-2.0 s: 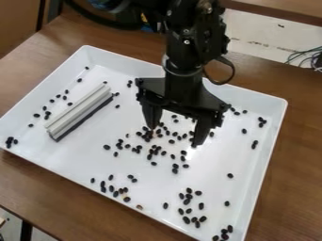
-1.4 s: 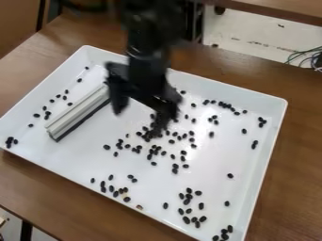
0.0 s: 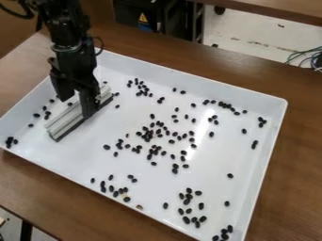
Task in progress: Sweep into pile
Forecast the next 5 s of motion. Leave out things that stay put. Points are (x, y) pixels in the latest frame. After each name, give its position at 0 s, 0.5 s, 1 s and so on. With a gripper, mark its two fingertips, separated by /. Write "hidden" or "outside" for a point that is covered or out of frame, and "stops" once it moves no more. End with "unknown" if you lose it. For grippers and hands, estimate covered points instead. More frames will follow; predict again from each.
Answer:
silver aluminium sweeper bar: (80, 112) (79, 113) (78, 117) (57, 97) (47, 91) (58, 98) (80, 108) (102, 118) (142, 136) (177, 130) (130, 93)
black beans: (159, 146) (159, 146) (159, 146) (159, 146) (159, 146) (160, 146) (161, 147) (162, 148) (168, 150) (176, 154) (178, 155)
black robot gripper: (64, 101)/(88, 118) (67, 112)/(87, 128) (66, 115)/(80, 127) (46, 95)/(61, 107) (33, 92)/(48, 102) (44, 100)/(59, 110) (66, 110)/(81, 120) (88, 119)/(103, 129) (132, 137)/(148, 148) (165, 132)/(181, 144) (117, 93)/(135, 103)

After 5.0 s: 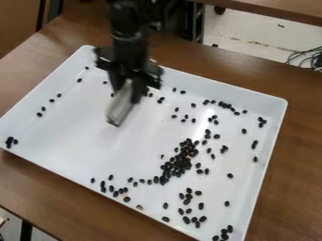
silver aluminium sweeper bar: (130, 93) (76, 83) (72, 83) (82, 85) (120, 94) (168, 114) (186, 120) (160, 105) (116, 98) (57, 102) (44, 117)
black beans: (178, 155) (178, 155) (178, 155) (178, 156) (180, 156) (184, 159) (188, 163) (190, 167) (192, 169) stops
black robot gripper: (117, 93)/(135, 103) (63, 84)/(81, 92) (59, 84)/(76, 92) (70, 83)/(85, 94) (108, 92)/(120, 104) (155, 113)/(166, 127) (172, 119)/(184, 134) (146, 105)/(159, 119) (103, 96)/(116, 110) (45, 100)/(58, 112) (32, 115)/(45, 128)

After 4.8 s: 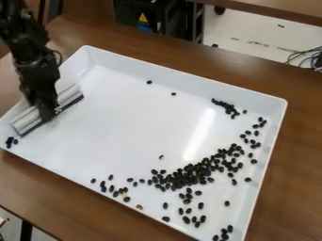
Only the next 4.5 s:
silver aluminium sweeper bar: (47, 110) (46, 125) (72, 133) (133, 139) (180, 153) (201, 163) (165, 143) (119, 124) (114, 129) (115, 131)
black beans: (192, 169) (192, 169) (192, 170) (192, 170) (196, 173) (199, 175) stops
black robot gripper: (35, 109)/(48, 121) (33, 124)/(47, 136) (60, 134)/(76, 144) (122, 141)/(140, 151) (169, 155)/(190, 165) (189, 166)/(211, 176) (153, 146)/(174, 155) (108, 125)/(127, 134) (96, 127)/(122, 135) (86, 109)/(121, 119)

